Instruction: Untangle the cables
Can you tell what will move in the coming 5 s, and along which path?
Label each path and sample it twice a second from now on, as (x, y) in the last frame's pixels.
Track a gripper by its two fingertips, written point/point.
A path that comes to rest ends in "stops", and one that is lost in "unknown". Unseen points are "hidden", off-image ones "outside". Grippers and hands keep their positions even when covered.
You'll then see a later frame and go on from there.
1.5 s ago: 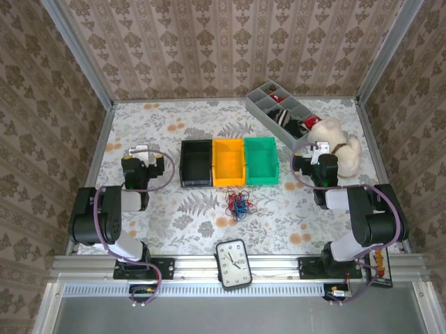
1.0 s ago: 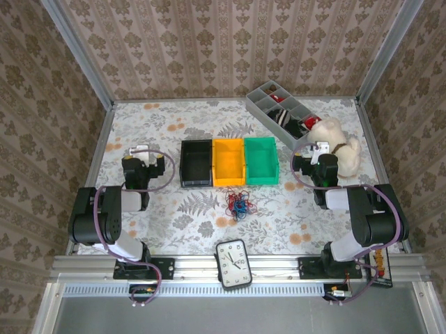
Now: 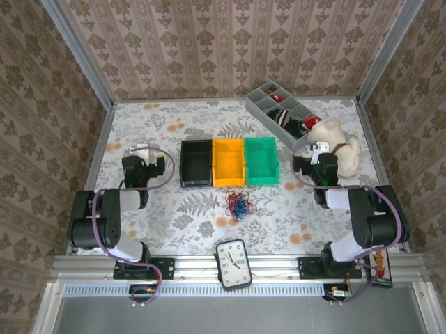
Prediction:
black bin: (197, 163) (197, 163) (197, 163) (197, 163) (197, 163) (197, 163) (197, 163) (197, 163) (198, 159) (199, 151) (197, 145)
yellow bin: (229, 162) (229, 162) (229, 162) (229, 162) (229, 162) (229, 162) (229, 162) (229, 162) (230, 159) (230, 150) (228, 145)
green bin: (261, 161) (261, 161) (261, 161) (261, 161) (261, 161) (261, 161) (261, 161) (261, 161) (262, 158) (262, 149) (260, 145)
robot's left gripper: (134, 156)/(158, 156) (165, 147)/(191, 151) (178, 168)/(203, 172) (196, 181)/(217, 193) (215, 186)/(230, 201) (220, 185)/(234, 199) (228, 184)/(239, 197) (237, 185)/(245, 195) (236, 183)/(246, 190) (233, 168)/(244, 175) (234, 183)/(244, 194)
robot's right gripper: (298, 154)/(321, 154) (242, 159)/(263, 148) (226, 195)/(243, 181) (237, 188)/(251, 181) (242, 195)/(251, 192) (245, 194)/(246, 194) (252, 191)/(252, 191) (254, 187)/(254, 187) stops

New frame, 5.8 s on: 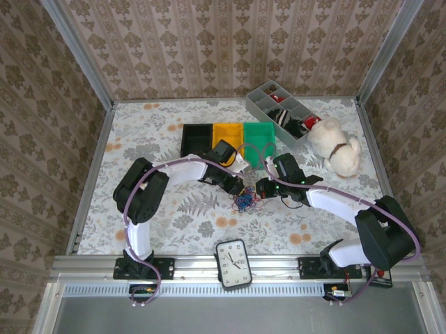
blue cable: (245, 200) (244, 200) (243, 199) (247, 192) (261, 185) (306, 181) (301, 168) (287, 140) (280, 120) (284, 110) (292, 126)
blue cable: (244, 201) (243, 200) (243, 199) (241, 195) (238, 190) (229, 188) (230, 188) (236, 185) stops
red cable: (247, 198) (246, 198) (246, 198) (244, 195) (240, 192) (228, 190) (228, 191) (235, 186) stops
black cable: (243, 197) (243, 196) (243, 196) (241, 192) (238, 189) (226, 187) (226, 188) (233, 183) stops
robot's left gripper: (240, 190)/(241, 191) (242, 188)/(242, 189) (243, 188)/(243, 188) (240, 184)/(241, 185) (232, 182)/(232, 183) (220, 181)/(221, 182) (219, 182)/(219, 182) (229, 174)/(230, 174) stops
robot's right gripper: (256, 187)/(257, 187) (257, 189)/(257, 189) (253, 188)/(255, 187) (265, 178)/(265, 178) (309, 172)/(309, 172) (349, 180)/(349, 180) (325, 167)/(325, 167) (307, 112)/(307, 112) (285, 98)/(285, 98) (299, 88)/(299, 88) (312, 110)/(312, 110)

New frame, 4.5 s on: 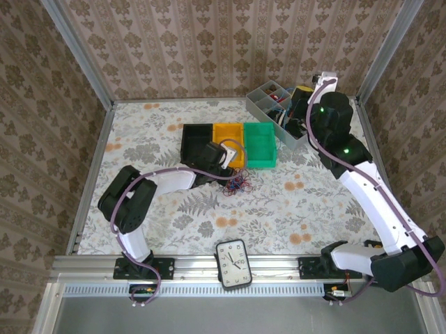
blue cable: (284, 110) (292, 126) (318, 129) (325, 124) (317, 122) (290, 121) (268, 132) (260, 145) stops
robot's right gripper: (299, 88)/(299, 88) (312, 111)/(312, 111) (332, 114)/(332, 114) (344, 101)/(344, 101) (340, 112)/(340, 112) (300, 105)/(300, 105) (280, 113)/(280, 113) (264, 129)/(264, 129) (257, 132)/(268, 133) (255, 146)/(267, 145) (238, 185)/(245, 184)

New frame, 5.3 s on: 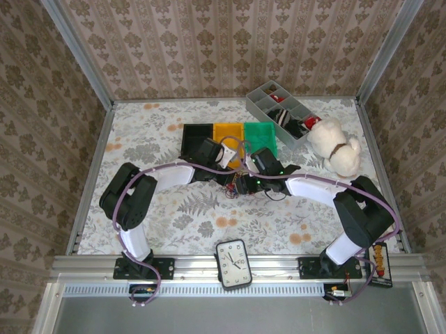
blue cable: (239, 186) (239, 186) (240, 186) (240, 186) (240, 186) (240, 186) (243, 186) (257, 185) (271, 185) (289, 186) (285, 190)
robot's right gripper: (238, 186)/(245, 184) (246, 175)/(252, 174) (244, 177)/(249, 177) (246, 175)/(252, 175) (238, 186)/(243, 184) (236, 188)/(241, 186) (234, 188)/(241, 186) (253, 182)/(254, 182) (294, 179)/(294, 179) (334, 177)/(334, 178) (359, 186)/(359, 186)

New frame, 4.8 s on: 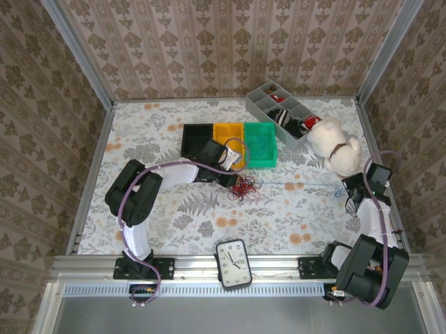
blue cable: (301, 186) (269, 193) (269, 194) (272, 193) (298, 183) (323, 172) (329, 156) (302, 128) (282, 106) (272, 95) (272, 110)
red cable: (242, 189) (229, 188) (233, 189) stops
black cable: (245, 185) (233, 183) stops
robot's left gripper: (235, 179)/(235, 180) (220, 180)/(220, 180) (227, 180)/(227, 180) stops
robot's right gripper: (351, 184)/(351, 184) (357, 183)/(357, 183) (285, 183)/(297, 188) (278, 188)/(287, 189) (295, 170)/(295, 170) (350, 139)/(350, 139) (348, 127)/(348, 127) (312, 85)/(312, 85) (278, 89)/(278, 89) (280, 61)/(280, 61) (275, 80)/(275, 80)

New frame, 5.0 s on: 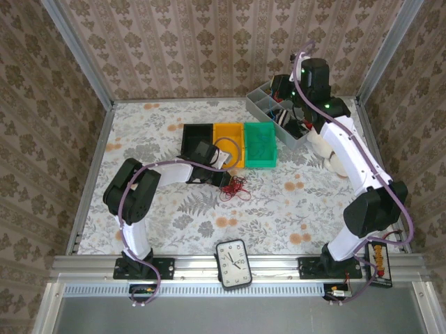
blue cable: (272, 110) (264, 131) (259, 142) stops
robot's left gripper: (226, 180)/(229, 181) (226, 180)/(229, 181) (227, 180)/(230, 181) (227, 180)/(230, 181) (230, 182)/(233, 183) (232, 181)/(235, 182) (230, 180)/(238, 183) (210, 166)/(224, 171) (194, 180)/(212, 183) (201, 181)/(219, 185) (208, 180)/(225, 187)
robot's right gripper: (275, 80)/(275, 80) (270, 101)/(270, 101) (255, 130)/(255, 130) (252, 138)/(254, 139) (255, 122)/(264, 124) (253, 157)/(263, 156) (247, 197)/(256, 192) (247, 199)/(257, 193) (239, 201)/(248, 194) (242, 190)/(252, 184) (252, 176)/(262, 175)

